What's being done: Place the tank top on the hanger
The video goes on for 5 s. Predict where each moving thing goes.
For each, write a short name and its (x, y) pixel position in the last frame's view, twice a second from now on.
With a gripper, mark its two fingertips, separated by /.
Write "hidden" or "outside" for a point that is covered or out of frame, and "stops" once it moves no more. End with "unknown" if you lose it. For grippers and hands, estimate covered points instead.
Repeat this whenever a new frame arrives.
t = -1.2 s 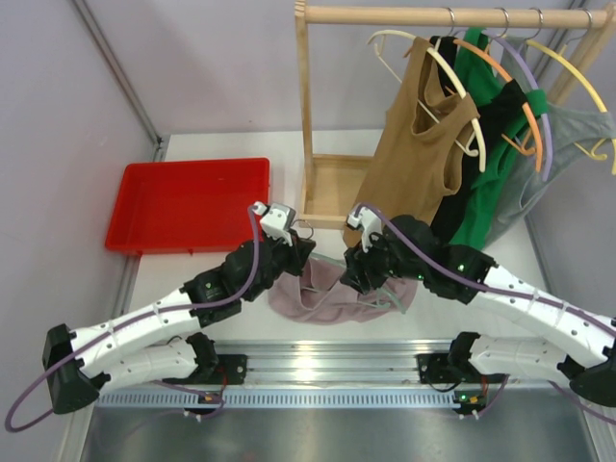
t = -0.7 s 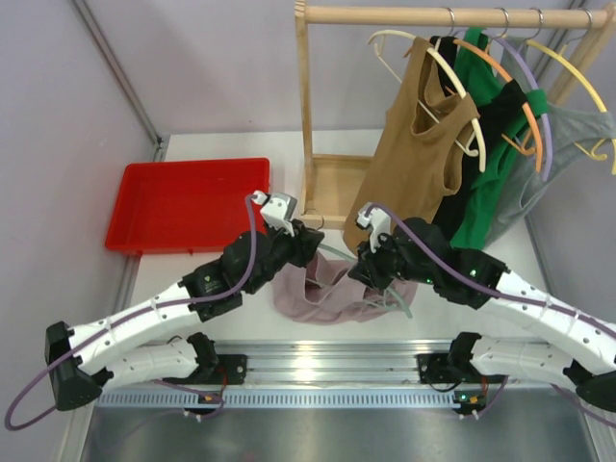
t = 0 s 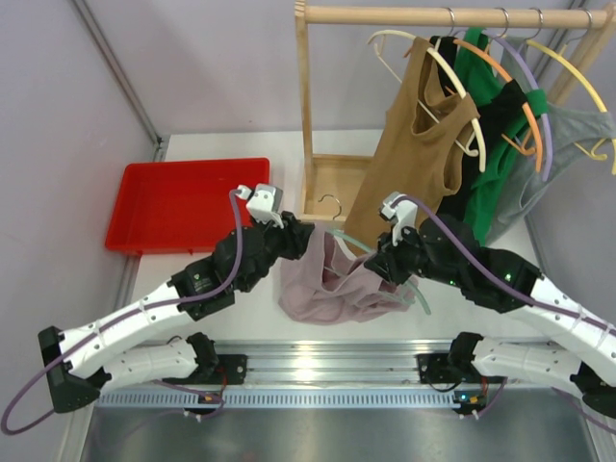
mauve tank top: (339, 282) (340, 282) (340, 282) (340, 278) (341, 270) (344, 262) (349, 252) (354, 233) (370, 198) (375, 178) (364, 154)
mint green hanger: (362, 262) (364, 262) (366, 262) (366, 258) (366, 245) (366, 226) (368, 212) (375, 178) (393, 140) (396, 112) (384, 85)
robot's left gripper: (301, 222)/(312, 224) (308, 234)/(321, 240) (318, 236)/(318, 236) (311, 222)/(311, 222) (307, 212)/(307, 212) (302, 209)/(302, 209) (297, 189)/(297, 189) (304, 164)/(309, 165) (290, 157)/(305, 161) (276, 157)/(291, 160) (267, 161)/(282, 164)
robot's right gripper: (366, 261)/(369, 258) (368, 262)/(371, 259) (370, 262)/(373, 259) (371, 262)/(374, 259) (381, 244)/(384, 241) (382, 234)/(385, 232) (385, 233)/(387, 231) (399, 196)/(402, 193) (416, 154)/(421, 152) (410, 122)/(415, 121) (400, 94)/(404, 93)

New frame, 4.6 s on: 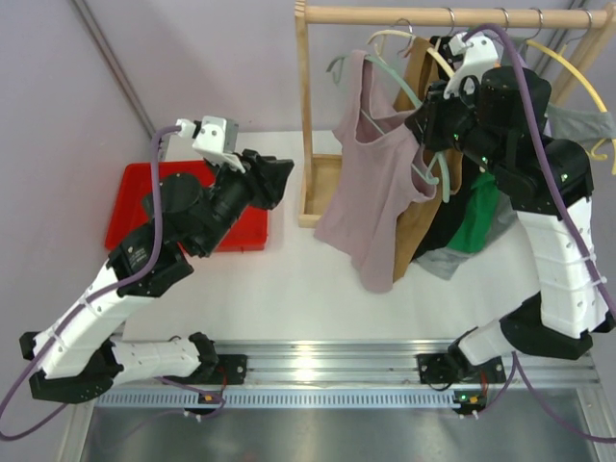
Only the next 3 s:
mauve tank top: (375, 175) (362, 150) (356, 148) (357, 154) stops
mint green hanger: (396, 109) (382, 81) (371, 78) (371, 89) (375, 93) (376, 95) (379, 95)
robot's left gripper: (275, 157)/(290, 161) (265, 161)/(280, 164) (256, 165)/(271, 168) (260, 169)/(275, 172) (262, 172)/(277, 175) (270, 184)/(284, 187) (282, 231)/(294, 234)
robot's right gripper: (409, 118)/(414, 117) (397, 92)/(401, 91) (384, 89)/(388, 88) (381, 98)/(385, 97) (382, 92)/(411, 88) (393, 161)/(423, 149) (393, 252)/(423, 241)

